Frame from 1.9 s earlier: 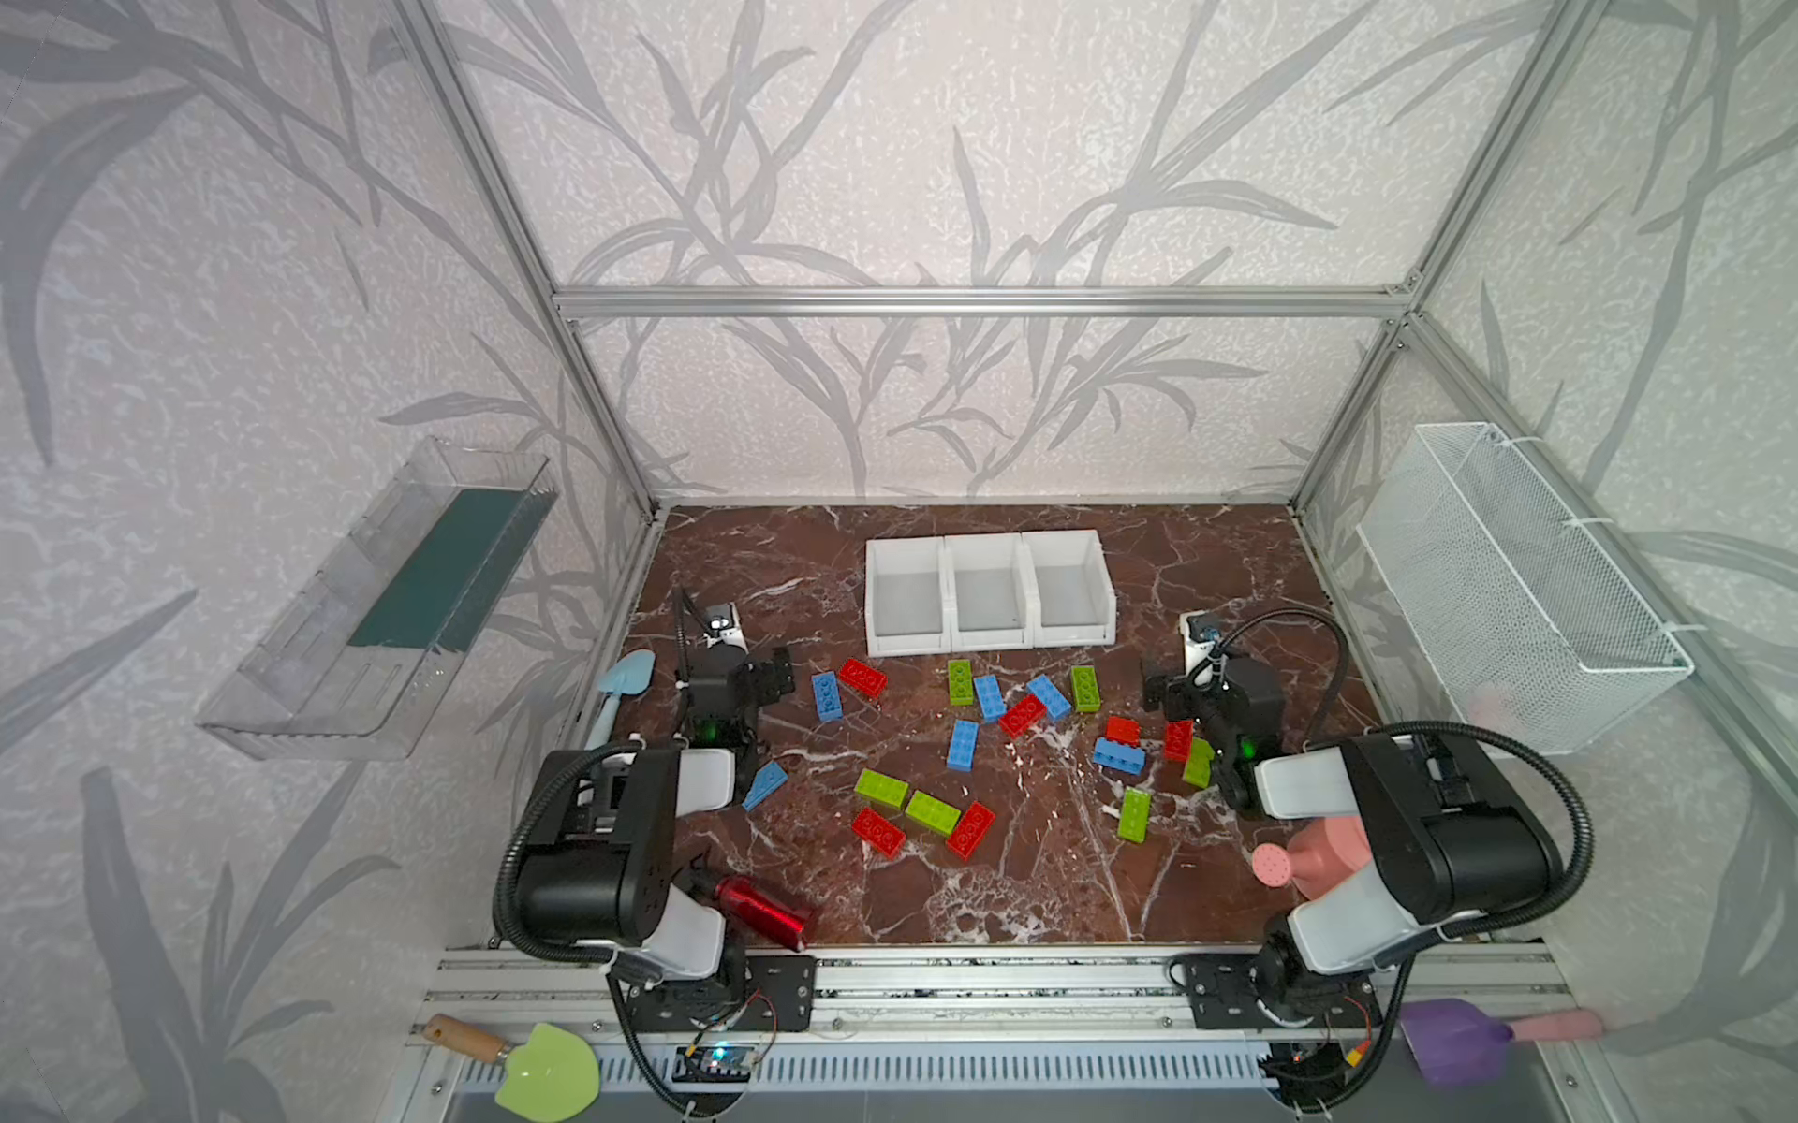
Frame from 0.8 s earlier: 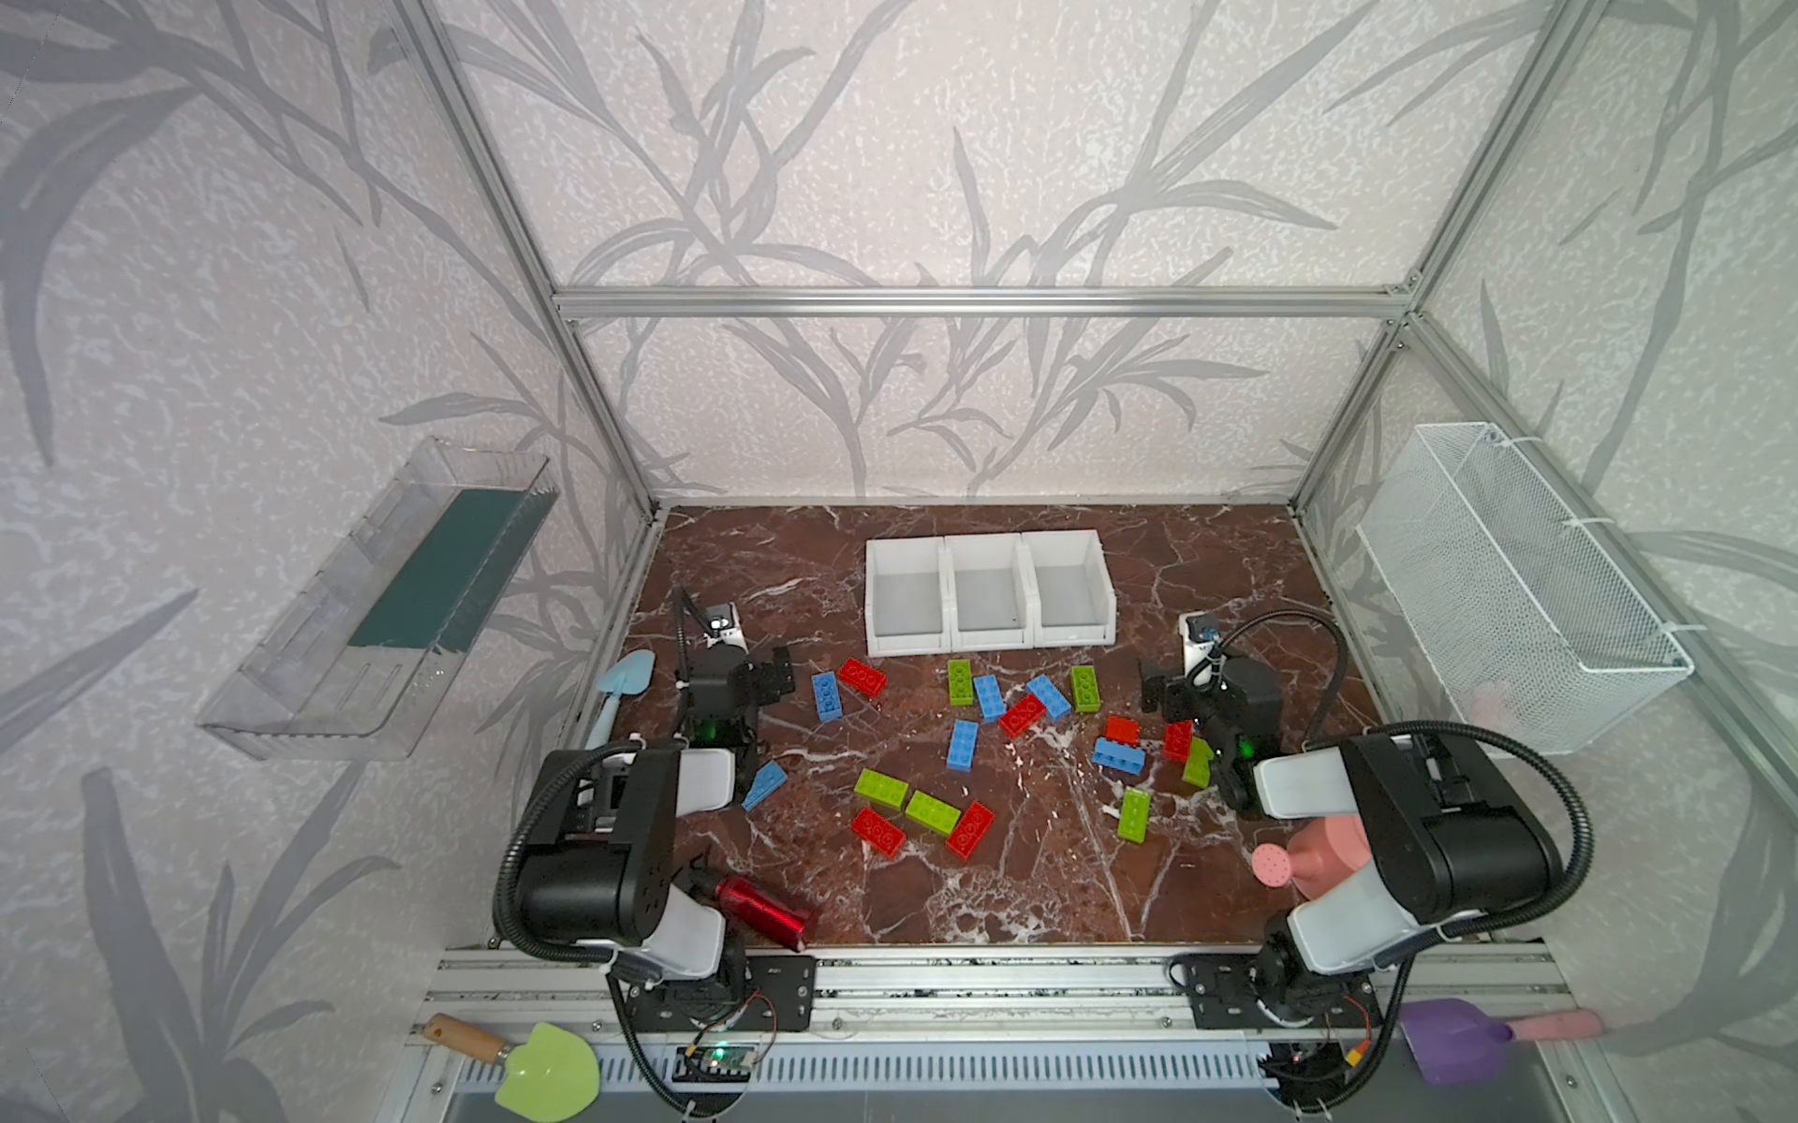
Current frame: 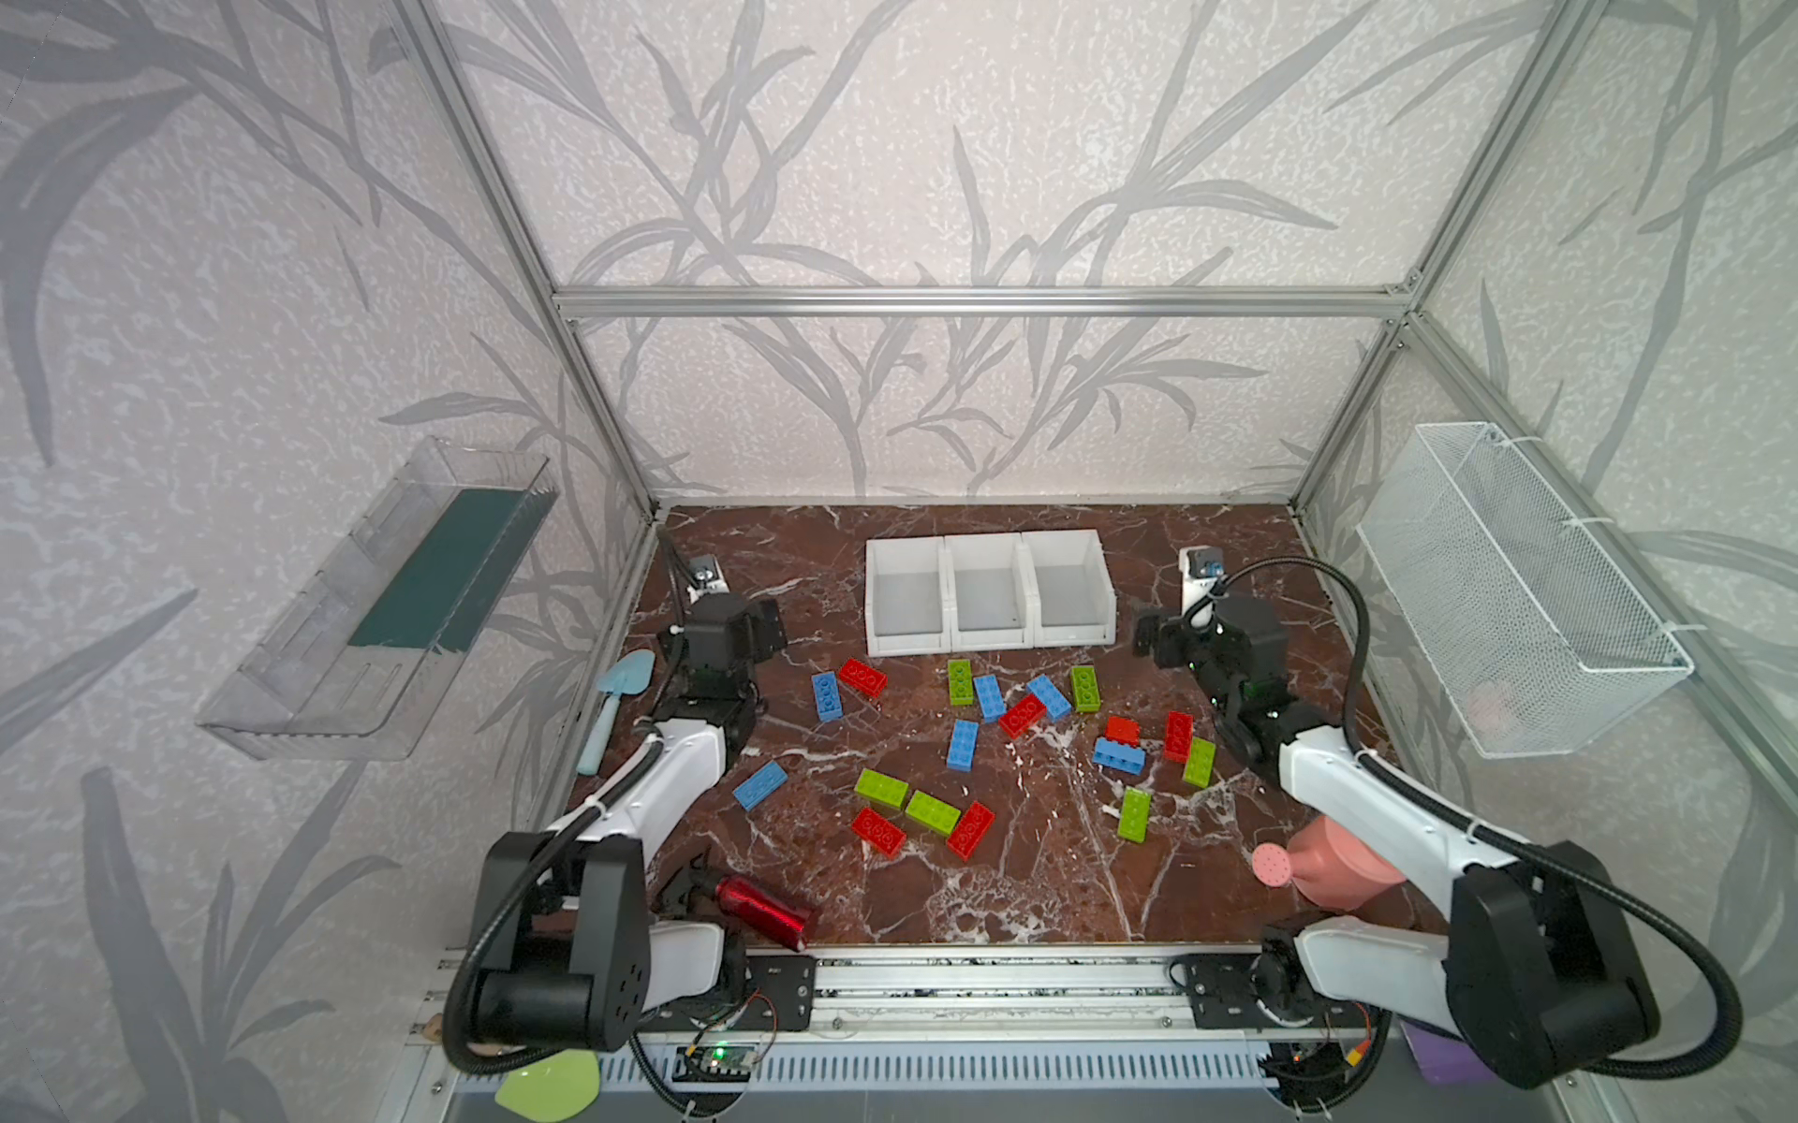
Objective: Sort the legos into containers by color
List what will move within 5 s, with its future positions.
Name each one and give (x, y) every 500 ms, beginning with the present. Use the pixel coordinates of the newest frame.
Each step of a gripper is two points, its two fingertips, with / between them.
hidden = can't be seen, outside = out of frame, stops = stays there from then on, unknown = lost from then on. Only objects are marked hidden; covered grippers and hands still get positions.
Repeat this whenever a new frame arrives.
blue lego brick: (759, 783) (759, 783) (759, 783) hidden hidden hidden hidden hidden hidden hidden (907, 618)
robot's left gripper: (683, 620)/(756, 601) (640, 625)/(718, 581) (609, 684)/(689, 643) (613, 683)/(691, 642) (616, 682)/(694, 641) (618, 682)/(695, 641) (623, 683)/(700, 641) (630, 683)/(706, 641) (644, 680)/(718, 639) (671, 676)/(745, 637) (738, 676)/(806, 645)
robot's right gripper: (1130, 602)/(1202, 593) (952, 669)/(1010, 625) (813, 756)/(867, 706) (743, 770)/(800, 722) (733, 814)/(790, 762) (749, 798)/(784, 765) (774, 795)/(810, 761) (829, 674)/(869, 651) (870, 595)/(909, 582) (866, 599)/(919, 583) (933, 601)/(991, 585)

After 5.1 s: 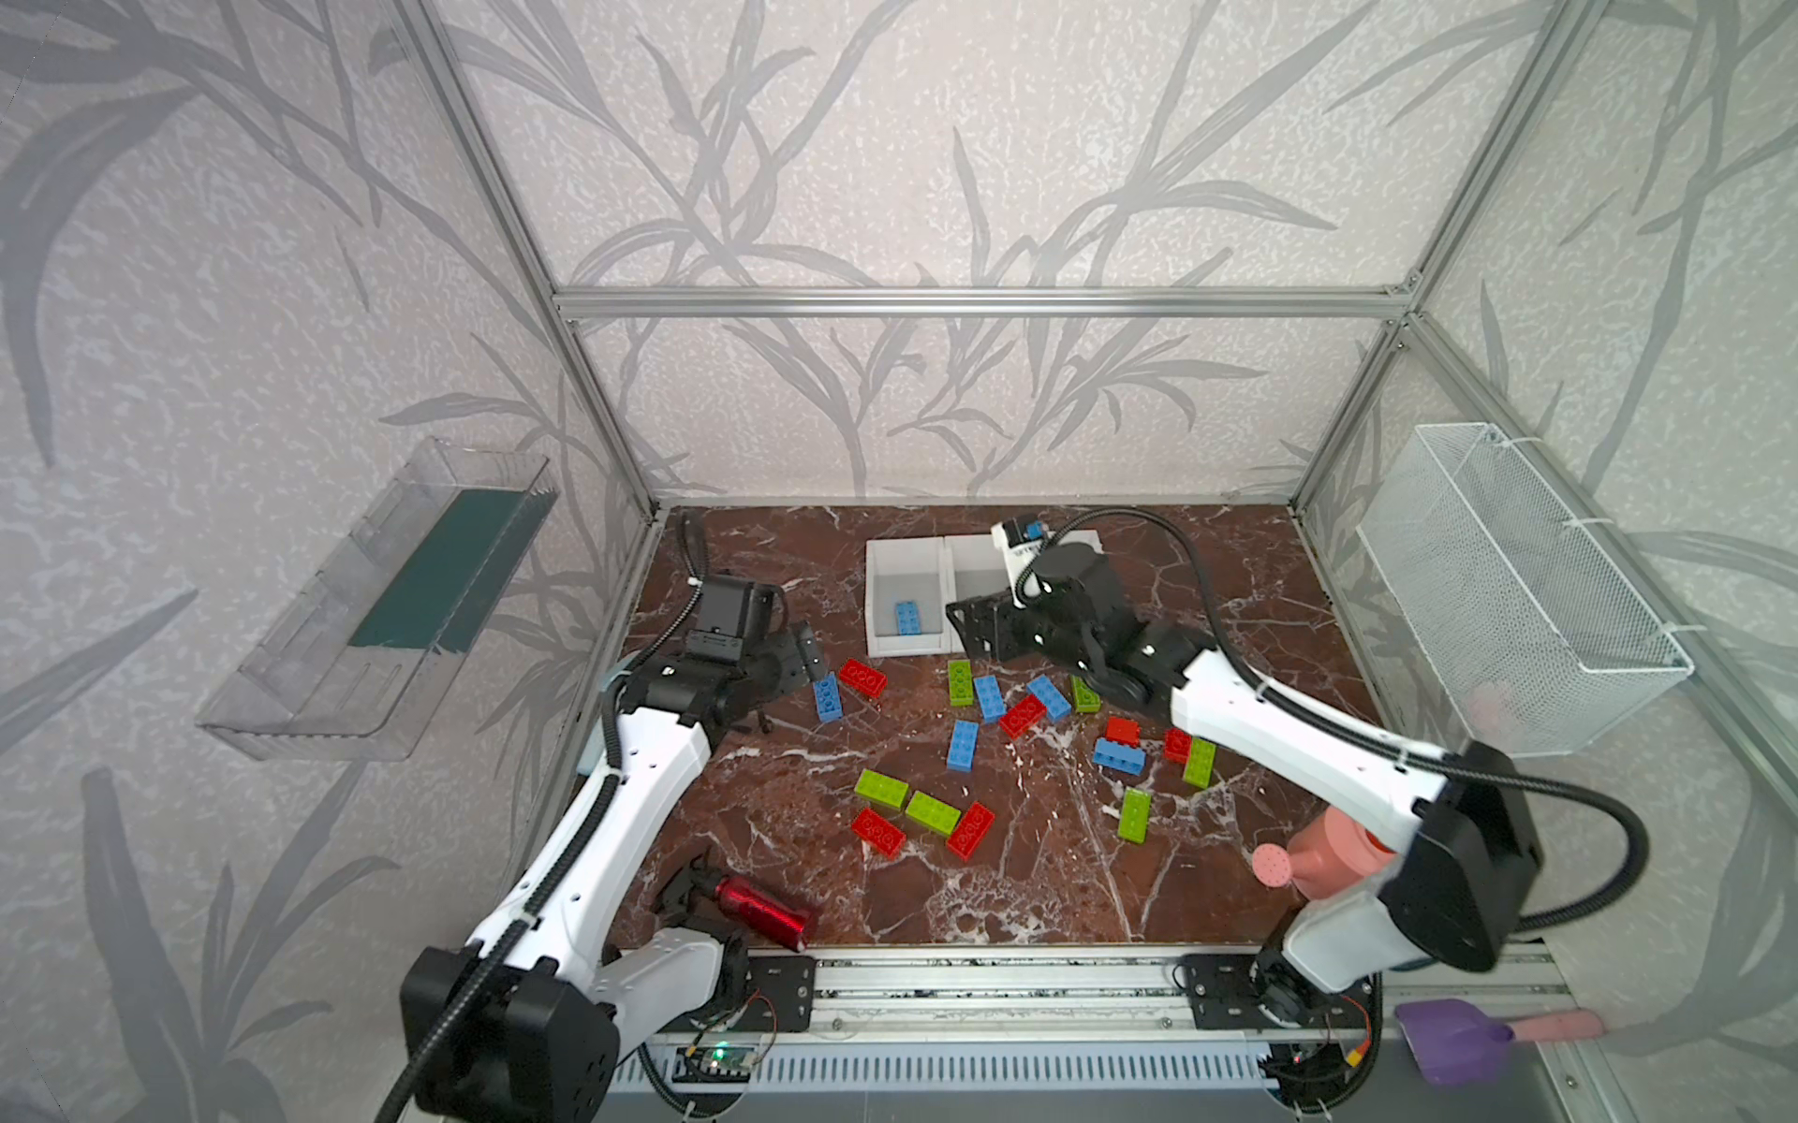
blue lego brick: (826, 693) hidden hidden hidden hidden hidden (920, 603) stops
robot's left gripper: (749, 678)/(814, 650) (797, 706)/(845, 690) (809, 707)/(849, 693) (820, 703)/(839, 697) (857, 636)/(876, 633) (905, 583)/(924, 582) (910, 582)/(930, 582) (874, 579)/(931, 576) (814, 606)/(883, 598) (763, 706)/(833, 702) (764, 711)/(834, 709)
robot's right gripper: (949, 610)/(1006, 594) (1037, 735)/(1091, 721) (1034, 728)/(1087, 714) (1033, 729)/(1086, 715) (1033, 728)/(1086, 715) (1034, 732)/(1087, 719) (1035, 729)/(1089, 717) (1029, 729)/(1085, 717) (983, 754)/(1050, 742) (964, 751)/(1024, 753) (943, 752)/(993, 760)

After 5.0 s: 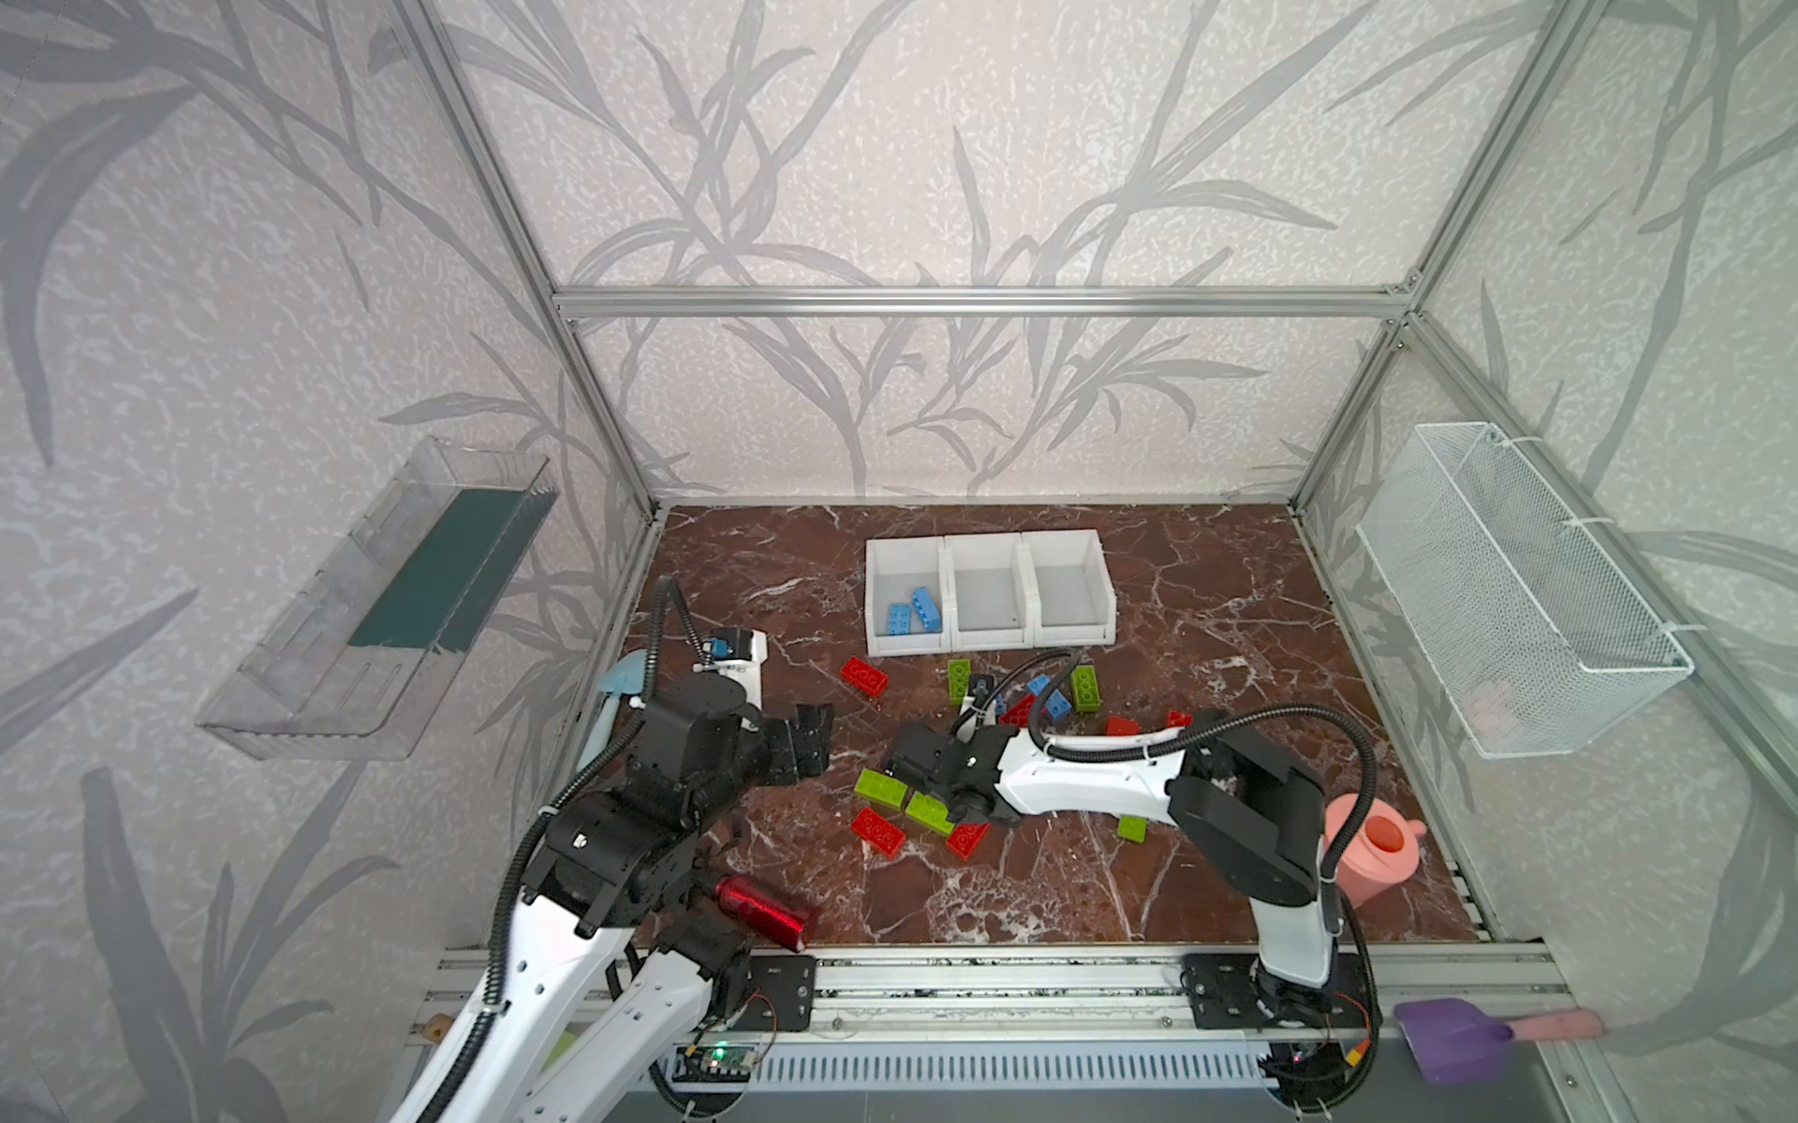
robot's left gripper: (763, 710)/(833, 709) (766, 712)/(837, 712) (764, 711)/(834, 711) (763, 711)/(833, 710) (761, 710)/(833, 709) (760, 710)/(832, 709) (767, 715)/(840, 713) (809, 723)/(879, 719) (893, 719)/(955, 714) (950, 699)/(991, 694) (966, 701)/(1008, 695)
robot's right gripper: (944, 753)/(996, 760) (944, 749)/(973, 753) (936, 748)/(960, 747) (885, 668)/(908, 666) (865, 605)/(886, 603) (871, 583)/(911, 580) (891, 592)/(938, 585) (991, 634)/(1051, 621) (1072, 716)/(1133, 712) (1087, 704)/(1148, 704) (1090, 704)/(1150, 705)

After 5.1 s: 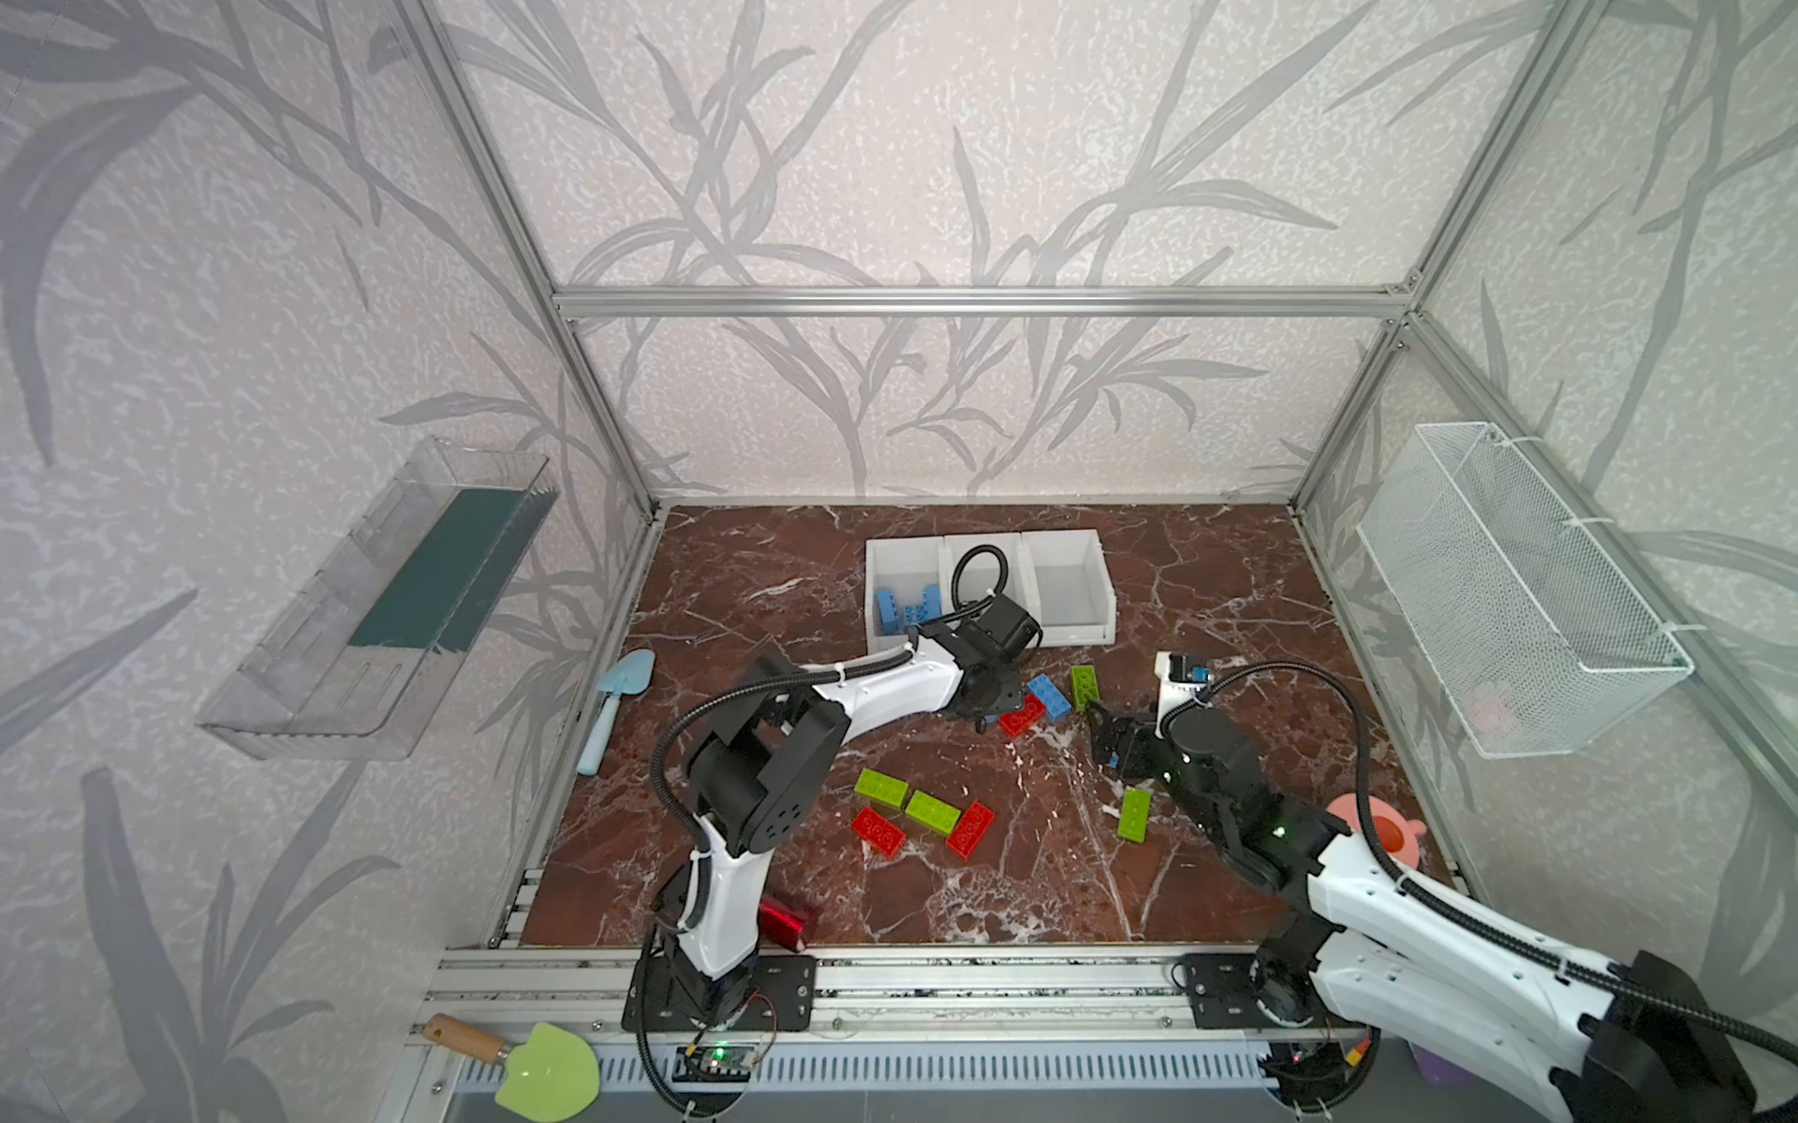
robot's left gripper: (969, 700)/(1010, 694) (983, 698)/(1015, 693) (993, 699)/(1013, 697) (970, 654)/(991, 653) (897, 584)/(917, 580) (893, 589)/(921, 584) (875, 581)/(922, 573) (838, 601)/(897, 590) (788, 696)/(852, 693) (790, 713)/(854, 713) (793, 714)/(857, 715)
robot's right gripper: (1090, 704)/(1150, 705) (1089, 704)/(1150, 706) (1089, 704)/(1150, 706) (1088, 705)/(1149, 706) (1089, 704)/(1149, 706) (1088, 704)/(1148, 707) (1082, 707)/(1144, 705) (1047, 684)/(1110, 671) (1028, 689)/(1080, 672) (1013, 682)/(1057, 666) (1023, 699)/(1064, 683)

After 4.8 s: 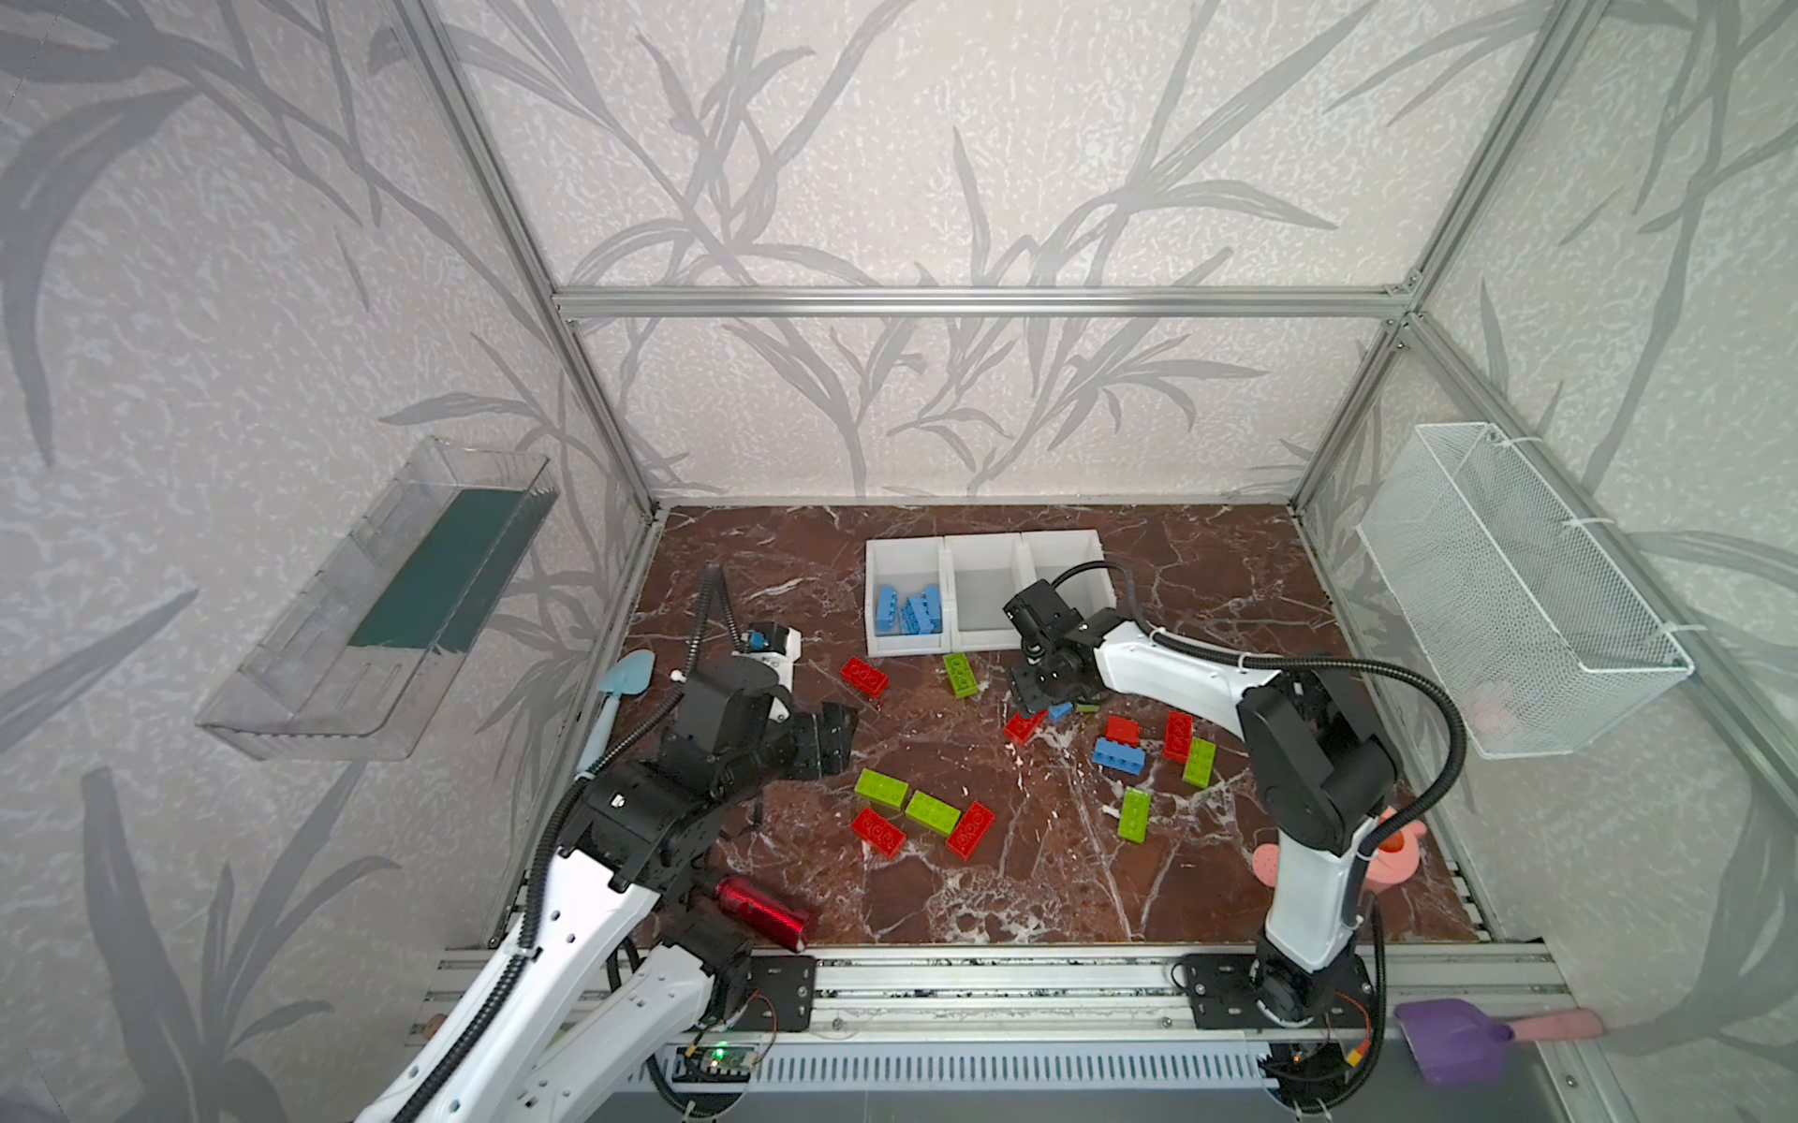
blue lego brick: (1048, 693) hidden hidden (1028, 660) (978, 604) (935, 589) (897, 582) (891, 606) stops
robot's left gripper: (793, 714)/(856, 715) (794, 715)/(857, 715) (793, 715)/(857, 715) (788, 713)/(854, 713) (753, 710)/(833, 707) (746, 712)/(826, 707) (752, 713)/(832, 711) (752, 714)/(833, 713) (783, 697)/(864, 705) (904, 712)/(976, 735) (1035, 731)/(1088, 754)
robot's right gripper: (1020, 695)/(1064, 678) (1031, 704)/(1064, 691) (1046, 712)/(1066, 704) (1035, 689)/(1056, 681) (968, 622)/(988, 616) (918, 597)/(937, 591) (893, 584)/(914, 578) (893, 598)/(931, 587) (985, 635)/(1029, 620) (1117, 696)/(1164, 699) (1181, 676)/(1218, 704)

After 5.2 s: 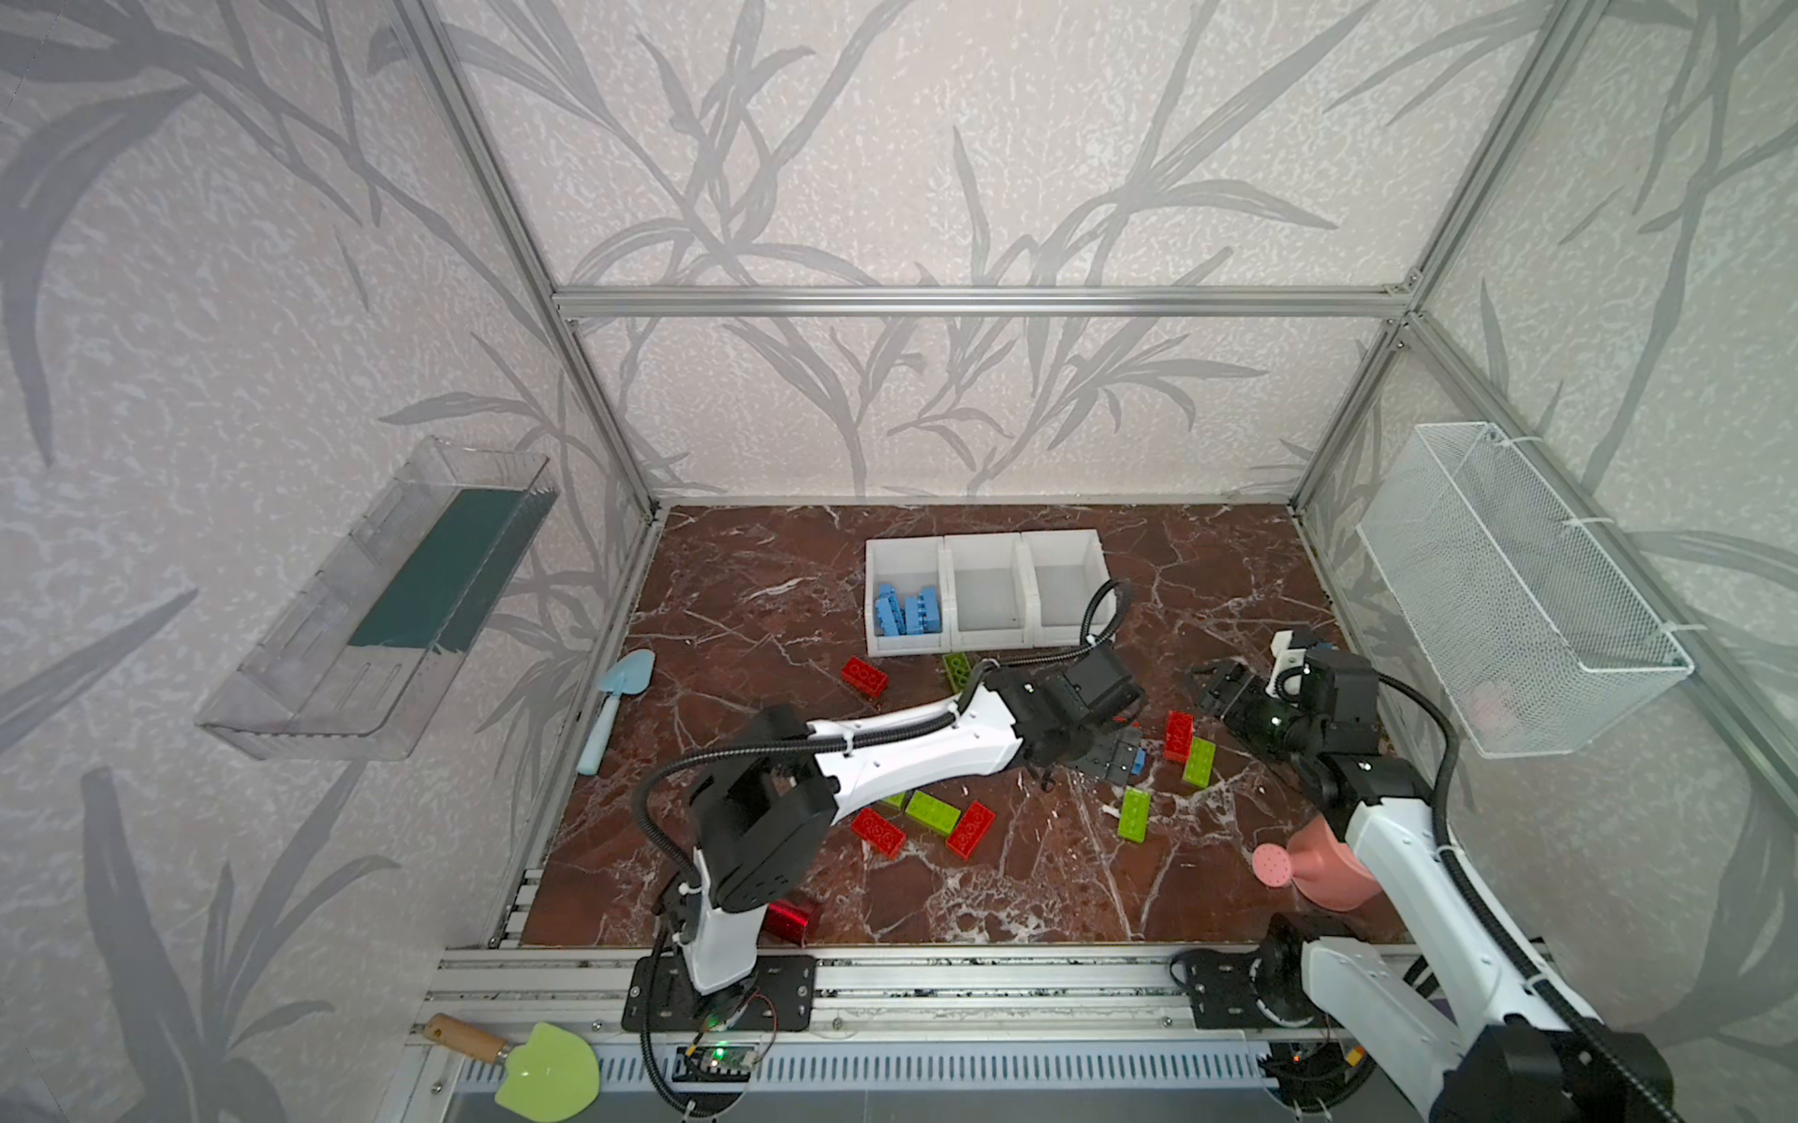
tall blue lego brick: (1118, 755) hidden hidden hidden hidden hidden (910, 601) stops
robot's left gripper: (1053, 728)/(1125, 755) (1086, 737)/(1156, 764) (1087, 744)/(1151, 770) (1091, 745)/(1136, 763) (1079, 727)/(1125, 744) (971, 642)/(1018, 645) (901, 583)/(944, 577) (886, 583)/(937, 576) (872, 586)/(933, 578) (838, 599)/(907, 585) (786, 679)/(858, 675)
robot's right gripper: (1185, 673)/(1222, 707) (1190, 672)/(1224, 709) (1191, 672)/(1225, 710) (1189, 673)/(1222, 711) (1184, 678)/(1216, 715) (1180, 678)/(1210, 712) (1173, 679)/(1202, 711) (1167, 678)/(1196, 708) (1141, 683)/(1176, 706) (1067, 699)/(1116, 696) (1027, 732)/(1087, 726)

